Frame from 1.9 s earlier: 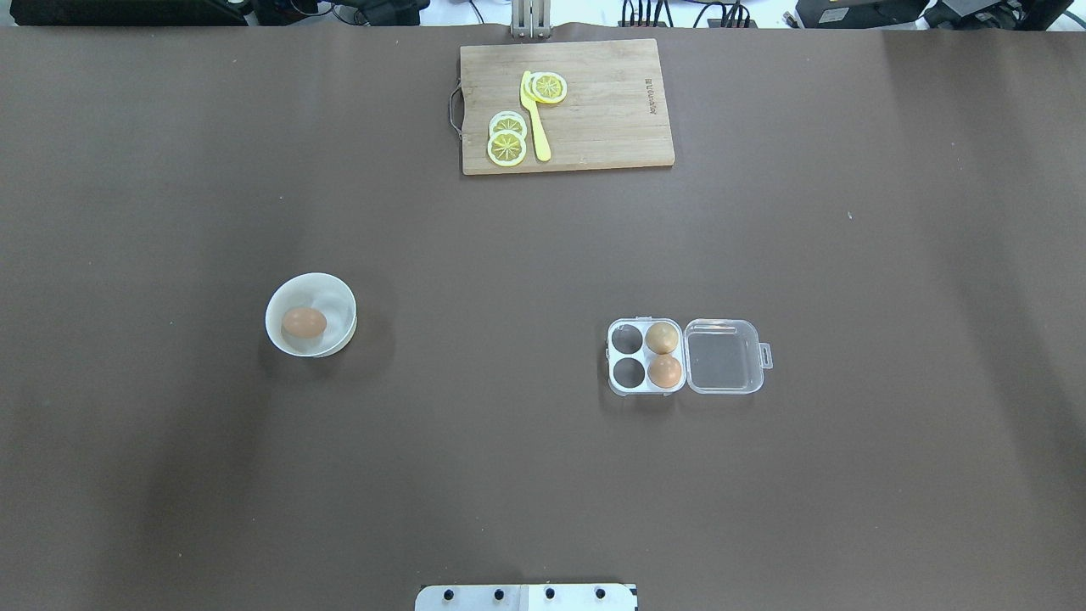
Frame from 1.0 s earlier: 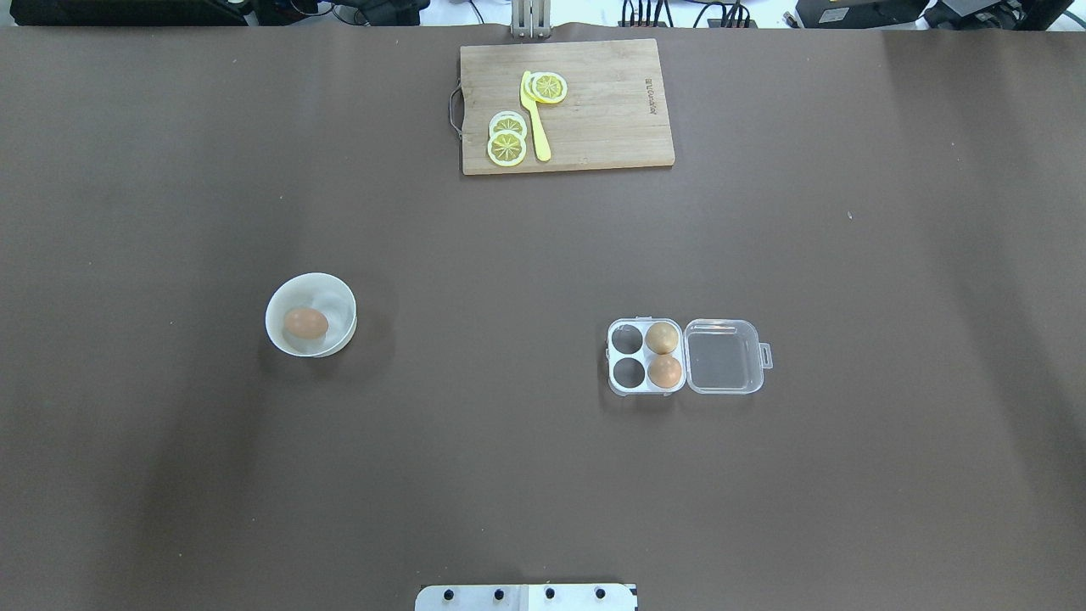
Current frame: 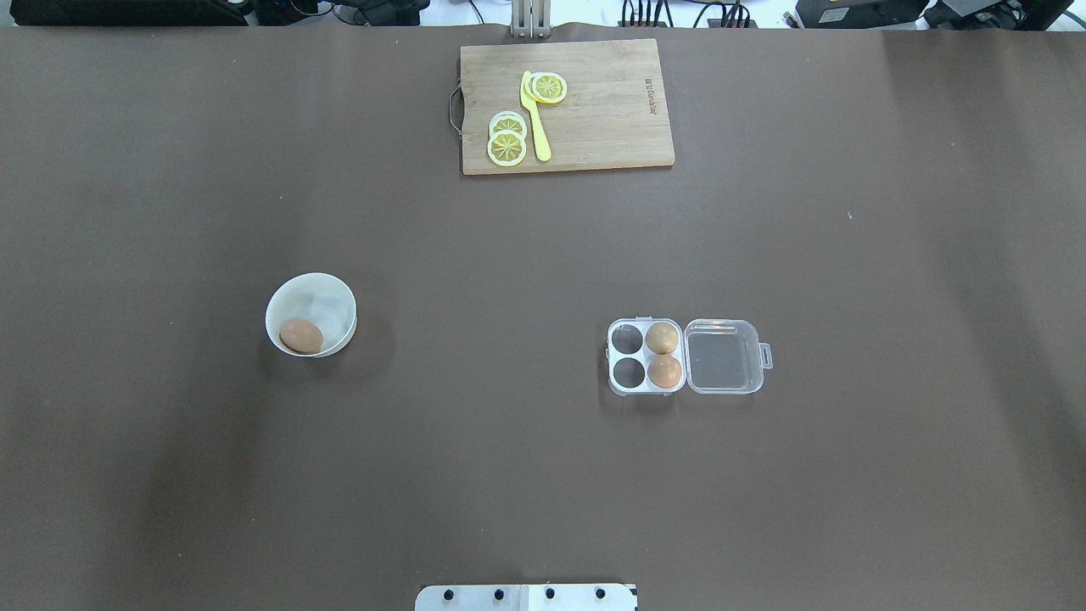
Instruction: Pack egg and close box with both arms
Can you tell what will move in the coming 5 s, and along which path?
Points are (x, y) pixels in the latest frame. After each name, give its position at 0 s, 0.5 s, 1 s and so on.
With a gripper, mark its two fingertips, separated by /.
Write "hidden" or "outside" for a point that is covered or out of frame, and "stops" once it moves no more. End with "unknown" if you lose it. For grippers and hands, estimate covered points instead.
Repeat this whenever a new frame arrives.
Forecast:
robot's left gripper: outside outside outside outside outside/(13, 167) (120, 230)/(192, 210) (229, 272)/(292, 248) (273, 306)/(329, 284) (287, 319)/(339, 299) (286, 322)/(337, 303) (287, 328)/(337, 309)

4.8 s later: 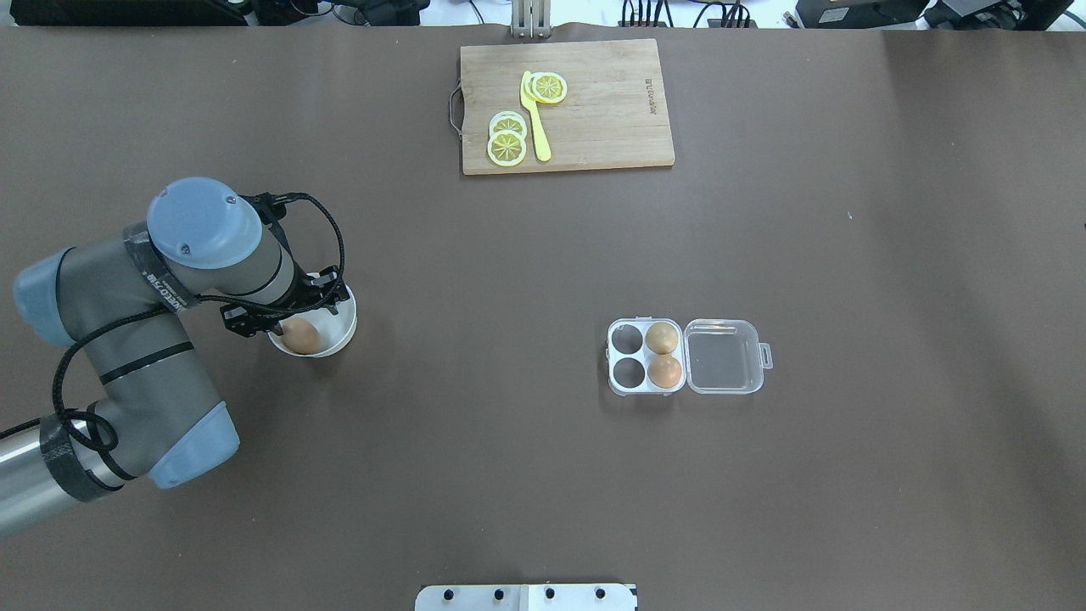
brown egg: (300, 336) (303, 336) (305, 336) (310, 336) (314, 338) (315, 335) (316, 333) (309, 292) (307, 243) (388, 253) (469, 264)
robot's left gripper: (286, 326)/(336, 307) (289, 332)/(340, 314) (291, 336)/(341, 319) (297, 341)/(341, 326) (301, 343)/(339, 329) (304, 342)/(339, 330) (307, 337)/(338, 326) (280, 302)/(312, 289) (299, 246)/(330, 228) (400, 239)/(430, 221) (472, 276)/(502, 265)

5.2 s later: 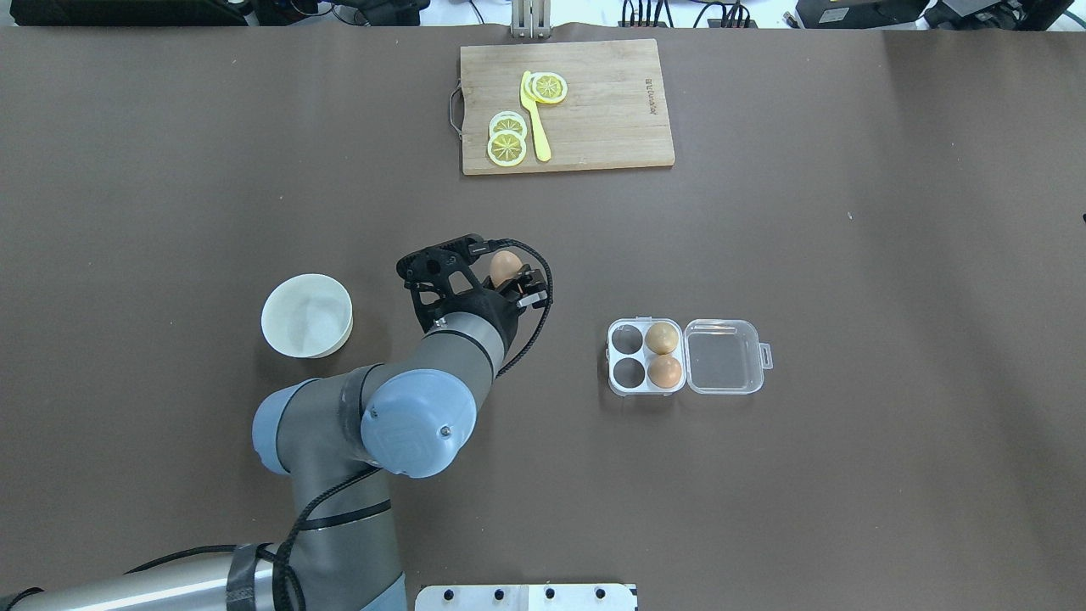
brown egg: (504, 268) (576, 262) (605, 262) (614, 269) (619, 283) (622, 304) (629, 319) (633, 325) stops
robot's left gripper: (499, 277)/(530, 268) (568, 268)/(600, 259) (599, 265)/(631, 257) (606, 272)/(638, 264) (612, 285)/(644, 278) (610, 305)/(641, 299) (619, 316)/(650, 311) (624, 327)/(656, 321) (625, 323)/(658, 318) (623, 314)/(659, 307) (629, 287)/(665, 278)

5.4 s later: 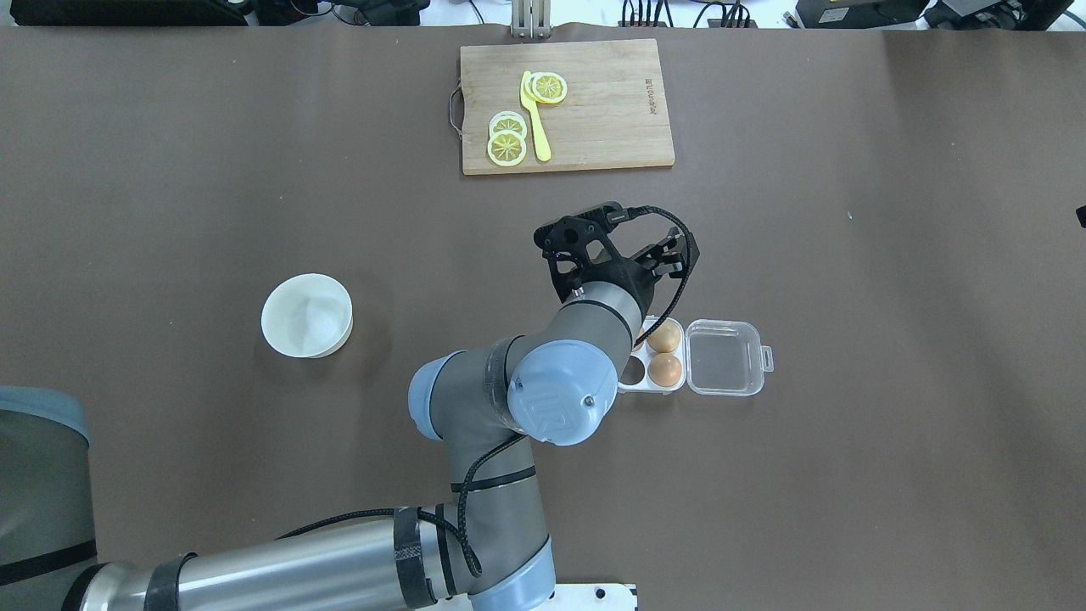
robot's left gripper: (618, 249)/(676, 232) (582, 225)/(649, 205) (574, 282)/(634, 258) (595, 287)/(609, 280) (594, 276)/(594, 276) (587, 264)/(587, 264) stops
robot's right gripper: (1080, 221)/outside (1063, 203)/outside (1036, 174)/outside (1020, 146)/(1076, 154) (1022, 142)/(1079, 157) (1026, 178)/(1074, 206) (965, 221)/(1008, 255) (867, 284)/(908, 315) (816, 310)/(856, 334) (781, 314)/(816, 333) (755, 317)/(787, 339)

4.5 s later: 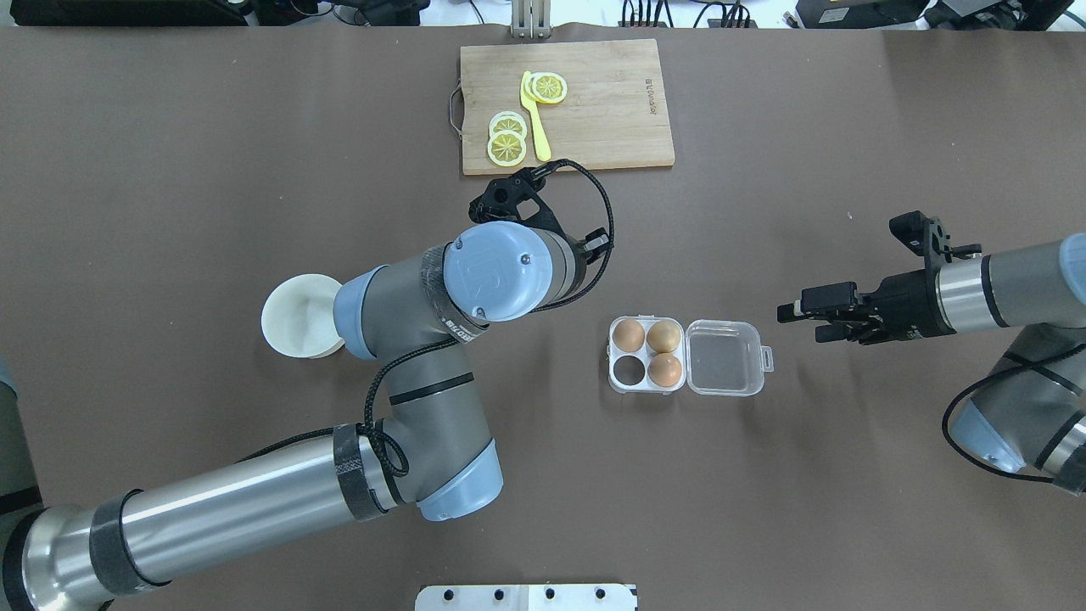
robot's right gripper: (780, 315)/(815, 334) (753, 316)/(785, 339) (754, 325)/(783, 347) (757, 336)/(783, 356) (753, 337)/(779, 357) (751, 341)/(776, 360) (750, 345)/(773, 362) stops

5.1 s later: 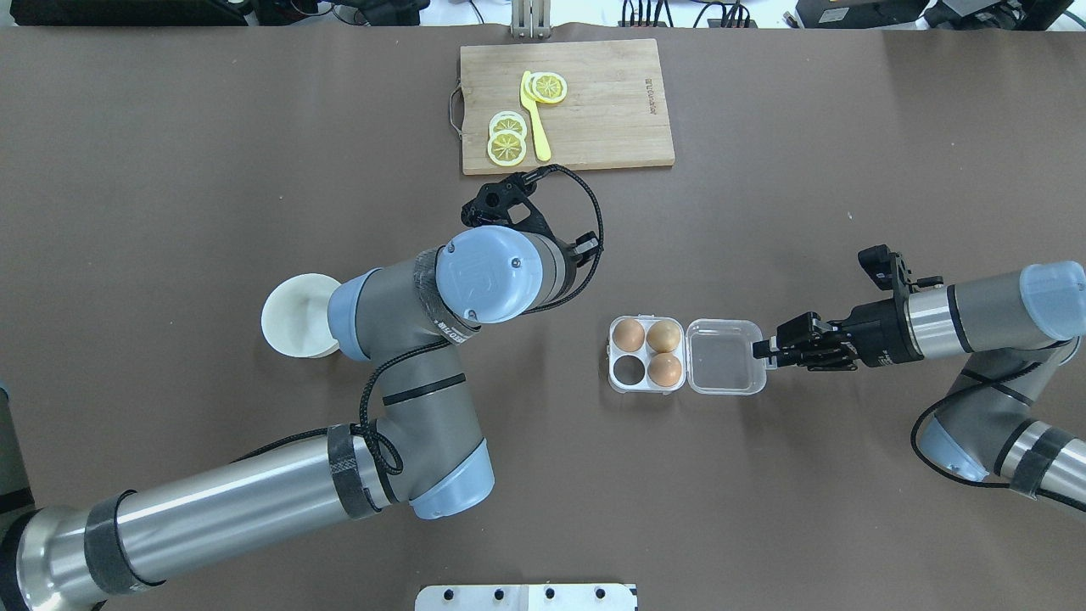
robot's left gripper: (572, 263)/(572, 263) (572, 262)/(572, 262) (572, 263)/(572, 263) (572, 263)/(572, 263) (572, 263)/(572, 263) (571, 263)/(571, 263) (572, 263)/(572, 263) (571, 263)/(571, 263) (570, 264)/(570, 264) (565, 269)/(565, 269) (568, 299)/(568, 299)
robot's right gripper: (754, 351)/(766, 360) (756, 351)/(768, 360) (758, 350)/(770, 358) (761, 352)/(766, 356) (763, 352)/(770, 357) (764, 351)/(772, 357) (767, 351)/(773, 355) (770, 349)/(772, 351) (775, 339)/(776, 340) (771, 335)/(772, 336) (769, 333)/(770, 334)

